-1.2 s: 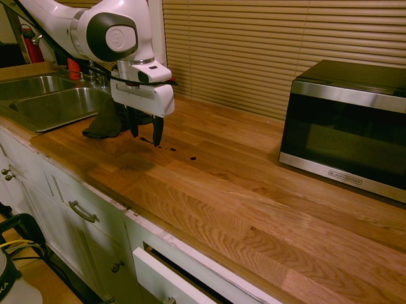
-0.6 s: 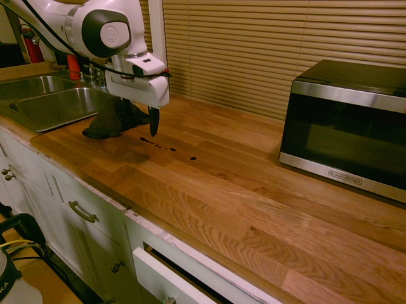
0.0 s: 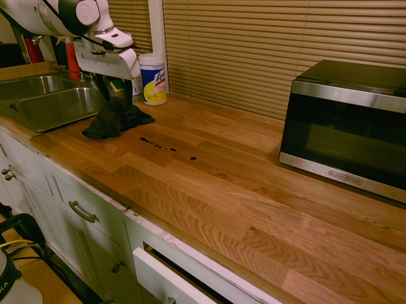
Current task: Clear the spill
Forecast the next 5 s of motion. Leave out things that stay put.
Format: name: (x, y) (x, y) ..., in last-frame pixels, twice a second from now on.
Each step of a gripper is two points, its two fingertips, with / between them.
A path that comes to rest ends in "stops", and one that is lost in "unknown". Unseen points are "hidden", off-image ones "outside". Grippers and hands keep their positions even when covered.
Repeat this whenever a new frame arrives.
dark cloth: (117, 119) (117, 119) (117, 119) (117, 120) (117, 120) (126, 123) (136, 127) (157, 136) (176, 145) (182, 149) (158, 142)
robot gripper: (108, 101)/(129, 108) (102, 101)/(120, 108) (106, 107)/(122, 113) (111, 113)/(125, 118) (117, 117)/(122, 118) (128, 120)/(133, 121) (140, 123)/(145, 125) (163, 133)/(169, 135) (183, 141)/(189, 144) (187, 145)/(193, 148) (153, 136)/(158, 138)

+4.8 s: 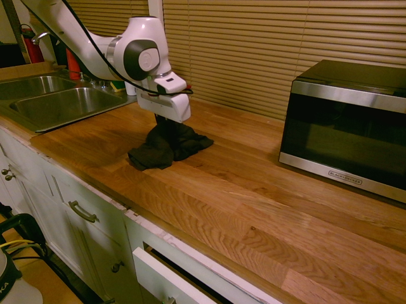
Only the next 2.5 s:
dark cloth: (168, 146) (144, 136) (127, 125) (114, 119) stops
robot gripper: (164, 140)/(170, 143) (136, 130)/(141, 132) (119, 121)/(124, 123) (106, 114)/(112, 116) (103, 112)/(111, 116) (99, 110)/(112, 115)

